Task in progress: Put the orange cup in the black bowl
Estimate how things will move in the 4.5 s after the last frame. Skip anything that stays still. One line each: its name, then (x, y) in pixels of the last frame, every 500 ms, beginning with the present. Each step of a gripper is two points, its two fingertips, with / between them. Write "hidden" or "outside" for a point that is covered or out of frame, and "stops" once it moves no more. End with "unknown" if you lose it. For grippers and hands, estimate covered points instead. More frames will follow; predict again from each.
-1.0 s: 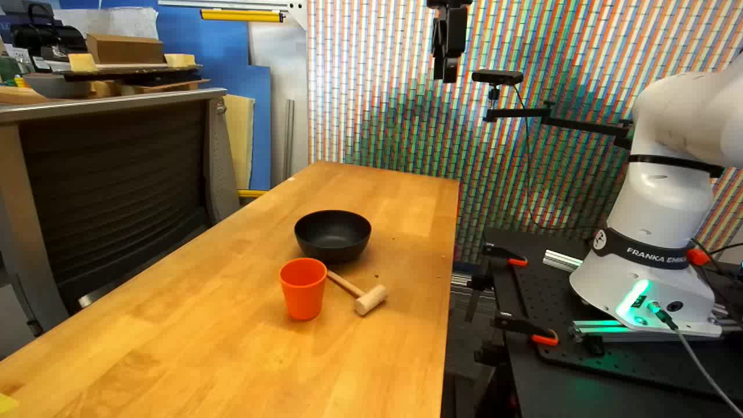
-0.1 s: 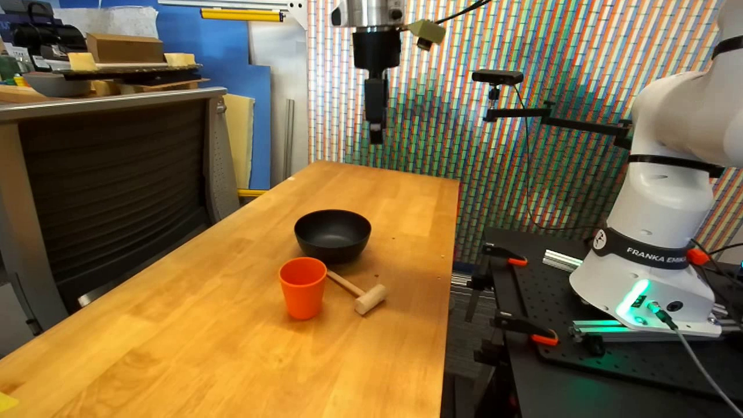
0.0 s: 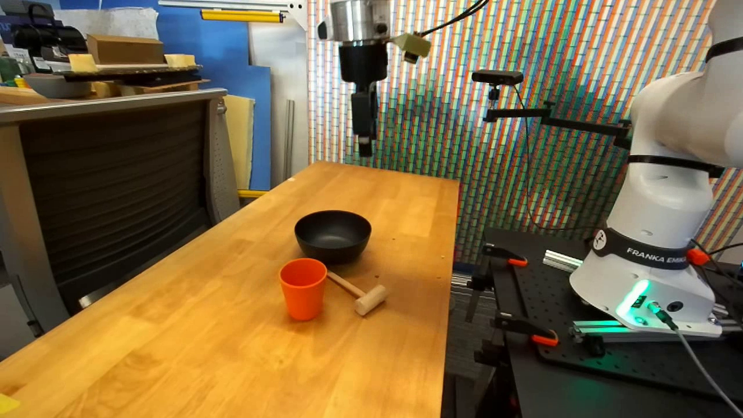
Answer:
orange cup: (303, 288) (303, 288) (303, 288) (303, 288) (303, 288) (305, 281) (290, 216) (317, 177) (330, 223) (334, 230)
gripper: (372, 137)/(368, 153) (315, 198)/(305, 222) (301, 231)/(287, 256) (312, 235)/(296, 259) (322, 261)/(314, 276) (322, 271)/(320, 273) (304, 207)/(303, 209) (332, 170)/(331, 171) (343, 214)/(341, 216) (345, 216)/(336, 223)

